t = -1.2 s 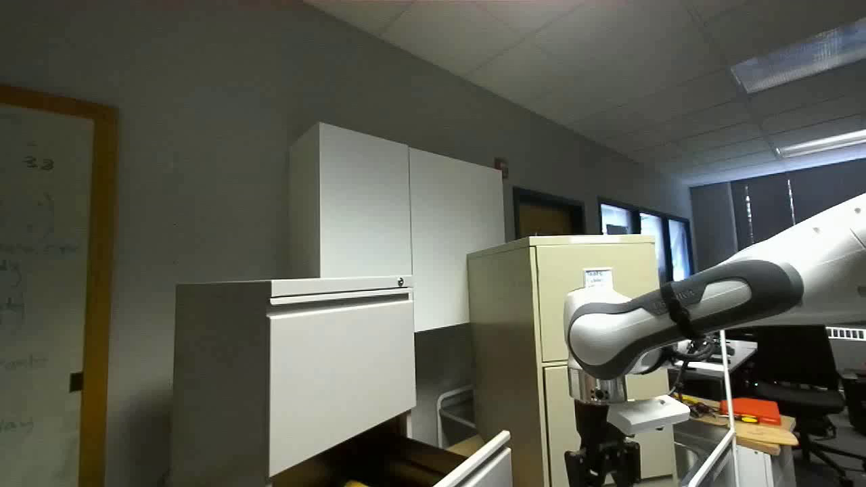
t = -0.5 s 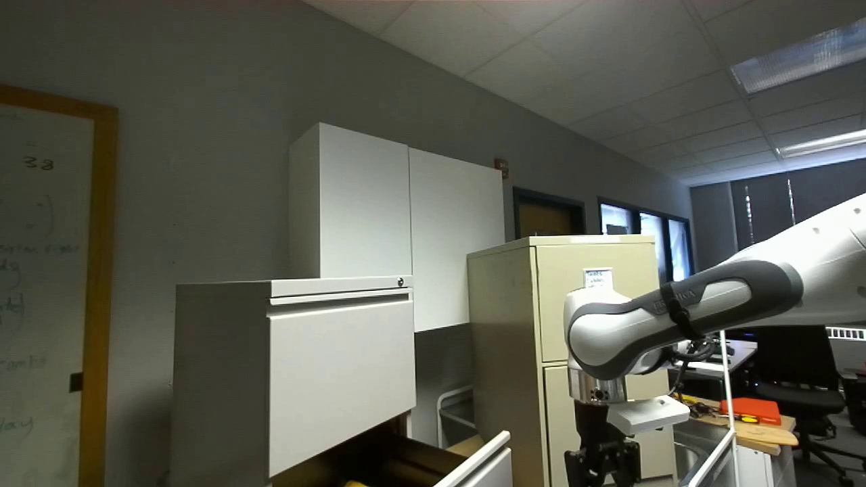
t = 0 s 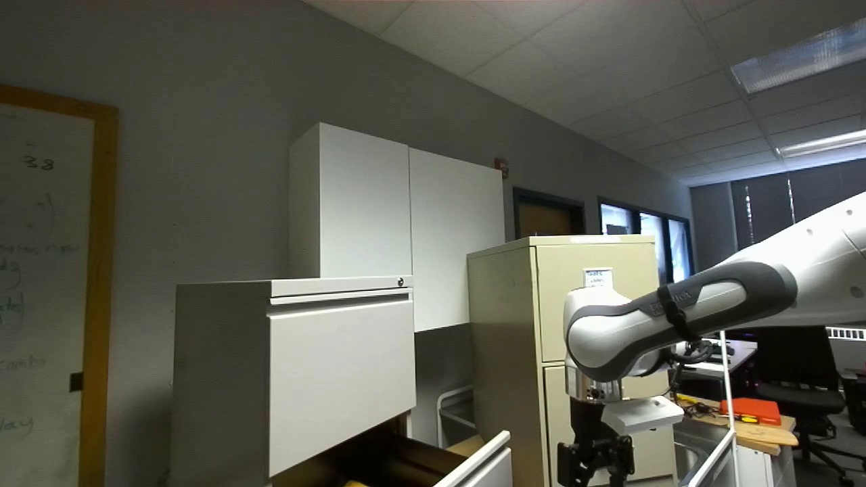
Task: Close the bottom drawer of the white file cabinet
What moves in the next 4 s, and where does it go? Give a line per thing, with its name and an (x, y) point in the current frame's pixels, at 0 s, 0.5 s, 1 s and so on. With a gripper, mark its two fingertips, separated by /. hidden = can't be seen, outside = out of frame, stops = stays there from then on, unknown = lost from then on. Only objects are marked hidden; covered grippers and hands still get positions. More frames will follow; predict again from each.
white file cabinet drawer: (422, 463) (422, 463) (422, 463) (421, 463) (417, 463) (404, 462) (394, 461) (381, 462) (369, 463)
gripper: outside outside (527, 463)/(527, 463) (490, 480)/(489, 479) (471, 486)/(470, 486) (451, 459)/(450, 458) (428, 451)/(427, 450) (403, 441)/(402, 441) (385, 435)/(384, 435)

